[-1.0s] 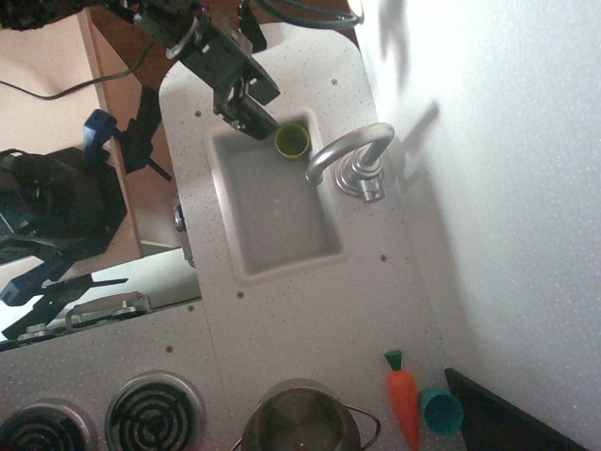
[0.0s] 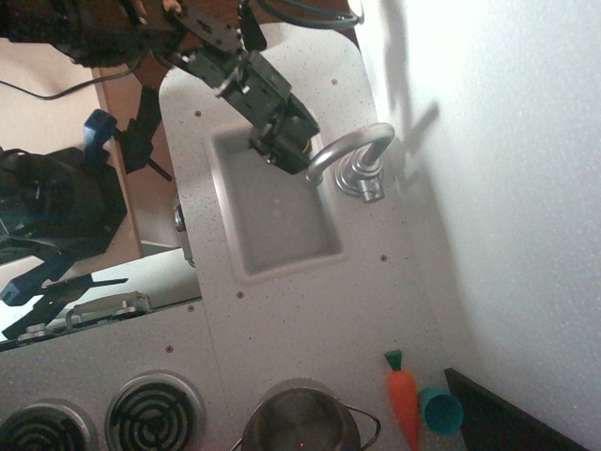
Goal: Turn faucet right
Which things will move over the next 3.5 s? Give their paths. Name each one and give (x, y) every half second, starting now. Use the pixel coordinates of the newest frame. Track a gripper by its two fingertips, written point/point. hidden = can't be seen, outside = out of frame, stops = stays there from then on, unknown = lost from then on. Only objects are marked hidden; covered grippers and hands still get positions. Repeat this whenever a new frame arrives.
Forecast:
silver curved faucet: (351, 157) (352, 158) (362, 166) (369, 170) (376, 174) stops
black robot gripper: (305, 167)/(317, 132) (307, 171)/(318, 136) (328, 203)/(333, 163) (352, 226)/(357, 179) (375, 249)/(381, 196) (342, 243)/(347, 187) (270, 216)/(273, 159) (212, 195)/(214, 137)

